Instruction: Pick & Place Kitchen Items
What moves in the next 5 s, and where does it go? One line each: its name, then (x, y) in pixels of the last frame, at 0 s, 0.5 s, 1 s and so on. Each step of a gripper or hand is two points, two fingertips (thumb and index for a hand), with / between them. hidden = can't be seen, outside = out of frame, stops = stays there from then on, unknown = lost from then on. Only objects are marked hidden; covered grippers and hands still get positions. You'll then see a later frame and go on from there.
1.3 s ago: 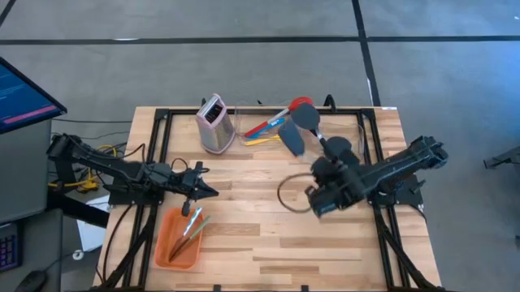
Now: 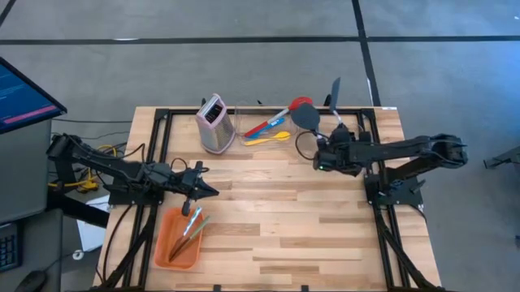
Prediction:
gray spatula: (339, 117) (336, 122) (332, 130) stops
robot's left gripper: (219, 194)/(219, 194) (219, 193)/(219, 194) (219, 194)/(219, 194) (219, 192)/(219, 192) (210, 191)/(210, 191) (198, 178)/(198, 178) (187, 177)/(187, 177) (188, 173)/(188, 173) (189, 174)/(189, 174) (192, 177)/(192, 177) (202, 188)/(202, 188)
robot's right gripper: (338, 127)/(342, 126) (335, 132)/(338, 131) (321, 129)/(339, 124) (309, 141)/(316, 134) (308, 162)/(308, 161) (313, 167)/(313, 167) (326, 165)/(326, 165) (343, 171)/(343, 171) (355, 167)/(355, 167) (343, 176)/(343, 176) (331, 187)/(331, 187)

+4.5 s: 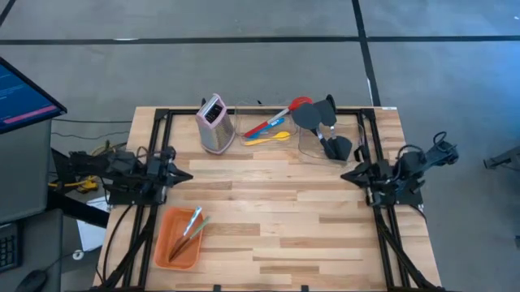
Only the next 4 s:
human hand: outside outside outside outside outside (0, 290)/(2, 281) (12, 288)/(26, 272) (17, 289)/(34, 272) (17, 290)/(34, 273)
robot's left gripper: (192, 177)/(192, 177) (202, 188)/(202, 188) stops
robot's right gripper: (343, 176)/(343, 176) (331, 187)/(331, 187) (333, 196)/(333, 196) stops

